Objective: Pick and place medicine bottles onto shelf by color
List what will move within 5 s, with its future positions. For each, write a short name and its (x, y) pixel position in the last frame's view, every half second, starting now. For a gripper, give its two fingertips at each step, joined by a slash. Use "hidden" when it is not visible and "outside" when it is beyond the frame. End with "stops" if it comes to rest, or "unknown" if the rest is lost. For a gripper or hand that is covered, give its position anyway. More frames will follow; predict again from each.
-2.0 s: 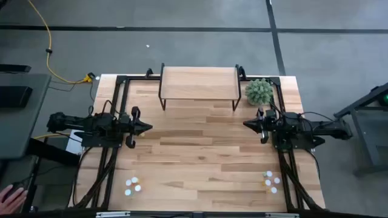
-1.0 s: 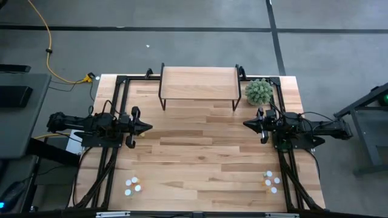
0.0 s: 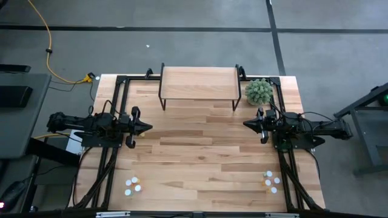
robot's left gripper: (152, 128)/(152, 128) (152, 128)/(152, 128) (152, 128)/(152, 128) (152, 128)/(152, 128) (152, 128)/(152, 128) (152, 128)/(152, 128) (152, 128)/(152, 128) (150, 125)/(150, 125) (151, 112)/(151, 116) (147, 125)/(146, 137) (141, 126)/(143, 137)

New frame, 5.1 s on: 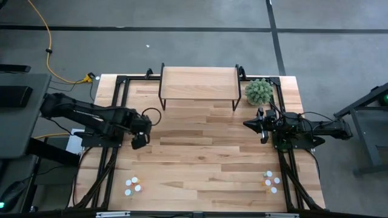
robot's left gripper: (139, 128)/(142, 138) (138, 128)/(145, 136) (138, 129)/(144, 138) (140, 130)/(145, 137) (141, 130)/(144, 136) (142, 131)/(144, 135) (143, 134)/(145, 138) (155, 124)/(156, 129) (169, 88)/(170, 93) (168, 74)/(171, 78) (164, 73)/(167, 76)

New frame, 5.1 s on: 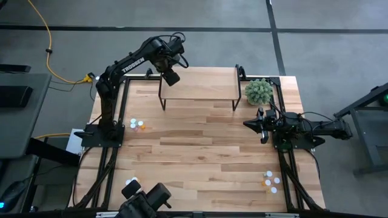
robot's left gripper: (164, 73)/(167, 76) (166, 74)/(168, 78) (165, 73)/(169, 79) (168, 68)/(173, 75) (177, 60)/(183, 67) (195, 62)/(199, 72) (188, 100)/(188, 112) (168, 105)/(168, 116) (167, 110)/(167, 122) (165, 121)/(164, 131) (156, 128)/(156, 128)
robot's right gripper: (243, 123)/(243, 123) (243, 123)/(243, 123) (243, 123)/(243, 123) (243, 123)/(243, 123) (243, 123)/(243, 123) (243, 123)/(243, 123) (243, 123)/(243, 123) (243, 123)/(243, 123) (245, 118)/(245, 118) (257, 105)/(257, 105) (241, 110)/(241, 110)

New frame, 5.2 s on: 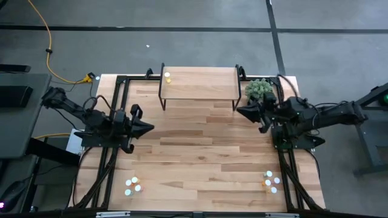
green medicine bottle: (267, 174) hidden hidden hidden hidden hidden hidden hidden hidden hidden (232, 85)
robot's right gripper: (235, 110)/(235, 110) (243, 147)/(245, 142) (264, 179)/(270, 174) (268, 176)/(276, 172) (265, 176)/(274, 172) (266, 176)/(273, 173) (267, 176)/(271, 175) (247, 164)/(250, 162) (230, 107)/(234, 104) (228, 95)/(231, 93) (228, 90)/(232, 89)

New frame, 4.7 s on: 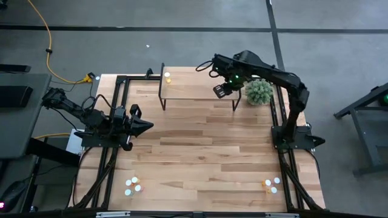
robot's left gripper: (153, 126)/(153, 126) (153, 125)/(153, 125) (153, 125)/(153, 125) (153, 125)/(153, 125) (153, 125)/(153, 125) (153, 125)/(153, 125) (153, 125)/(153, 125) (153, 125)/(153, 125) (153, 125)/(153, 125) (153, 122)/(153, 123) (145, 108)/(149, 115)
robot's right gripper: (227, 93)/(231, 91) (231, 87)/(234, 86) (231, 87)/(235, 86) (232, 86)/(236, 85) (232, 85)/(236, 84) (230, 86)/(237, 85) (232, 84)/(239, 82) (232, 104)/(237, 99) (230, 146)/(231, 140) (225, 150)/(225, 143) (225, 151)/(225, 143)

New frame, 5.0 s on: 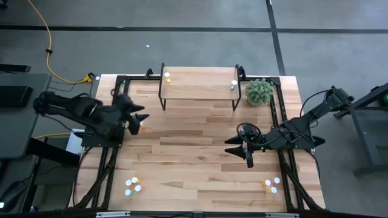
green medicine bottle: hidden (135, 122) (135, 122) (135, 122) (135, 122) (135, 122) (135, 122) (135, 122) (135, 116) (136, 109) (137, 104)
robot's left gripper: (145, 108)/(149, 115) (130, 110)/(137, 115) (130, 116)/(139, 118) (128, 117)/(137, 119) (129, 120)/(138, 122) (130, 120)/(138, 121) (131, 120)/(139, 121) (132, 120)/(137, 121) (133, 120)/(137, 120) (133, 105)/(137, 106) (143, 104)/(147, 107)

